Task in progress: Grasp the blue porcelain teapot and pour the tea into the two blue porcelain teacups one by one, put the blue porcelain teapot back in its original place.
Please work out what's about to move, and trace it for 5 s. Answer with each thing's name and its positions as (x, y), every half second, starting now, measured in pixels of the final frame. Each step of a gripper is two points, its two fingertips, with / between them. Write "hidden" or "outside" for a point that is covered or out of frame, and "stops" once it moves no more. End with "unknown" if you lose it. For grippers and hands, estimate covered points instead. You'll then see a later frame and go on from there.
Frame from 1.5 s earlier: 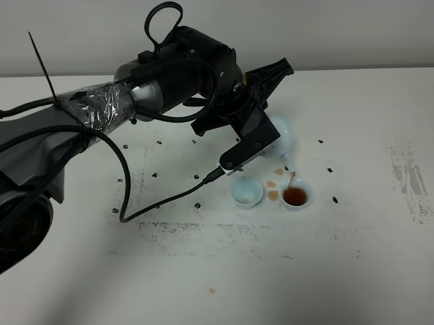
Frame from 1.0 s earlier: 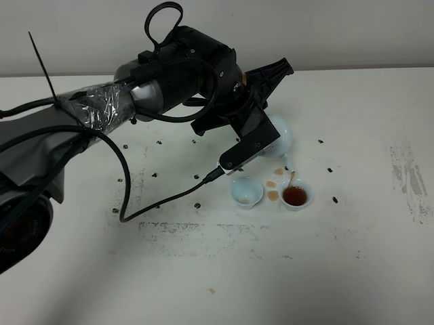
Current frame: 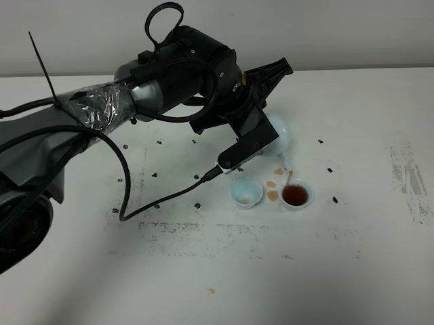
pale blue porcelain teapot: (271, 135) (281, 133) (291, 131) (294, 131) (288, 135) (285, 145) (281, 143) (250, 116) (220, 128) (211, 145) (205, 157)
black robot gripper: (260, 114)/(254, 119) (266, 115)/(260, 121) (271, 116)/(266, 123) (271, 120)/(268, 127) (263, 127)/(264, 135) (260, 139)/(262, 148) (256, 137)/(258, 146) (224, 114)/(227, 122) (194, 127)/(197, 135) (188, 139)/(187, 147) (183, 147)/(180, 155)

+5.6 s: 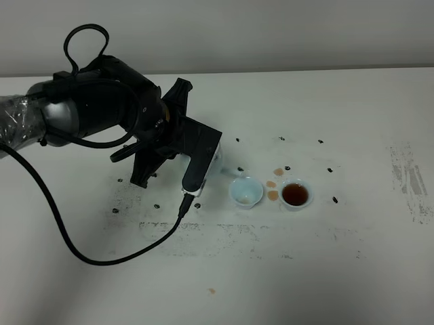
pale blue porcelain teapot: (201, 158) (200, 156) (203, 154) (207, 151) (212, 148) (213, 147) (214, 146) stops
black robot gripper: (182, 146)/(178, 153) (183, 141)/(178, 147) (188, 136)/(183, 142) (193, 132)/(188, 138) (198, 128)/(193, 134) (200, 127)/(194, 133) (201, 126)/(196, 131) (203, 125)/(197, 130) stops

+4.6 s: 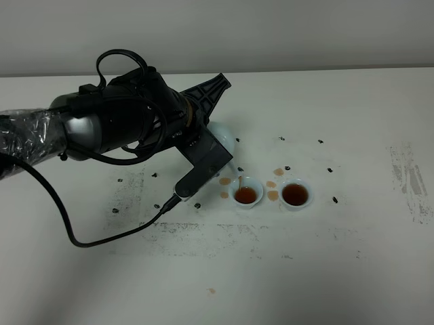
pale blue porcelain teapot: (215, 143) (215, 143) (215, 143) (215, 143) (215, 143) (216, 143) (219, 142) (219, 119) (212, 101) (168, 109) (144, 120)
black robot gripper: (203, 123)/(197, 127) (203, 123)/(197, 127) (204, 123)/(198, 127) (204, 123)/(198, 127) (204, 123)/(198, 127) (205, 123)/(199, 128) (205, 123)/(200, 129) (197, 110)/(196, 117) (185, 101)/(187, 110) (144, 118)/(150, 123) (123, 135)/(130, 139)

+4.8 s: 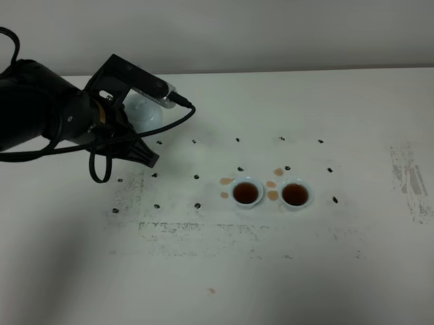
pale blue porcelain teapot: (142, 113) (148, 131) (154, 149) (155, 152) (157, 159) stops
black robot gripper: (120, 127)/(128, 131) (127, 146)/(135, 150) (135, 165)/(142, 169) (136, 168)/(143, 172) (138, 176)/(144, 180) (136, 177)/(143, 181) (131, 174)/(149, 185) (103, 165)/(126, 177) (76, 155)/(102, 169) outside outside

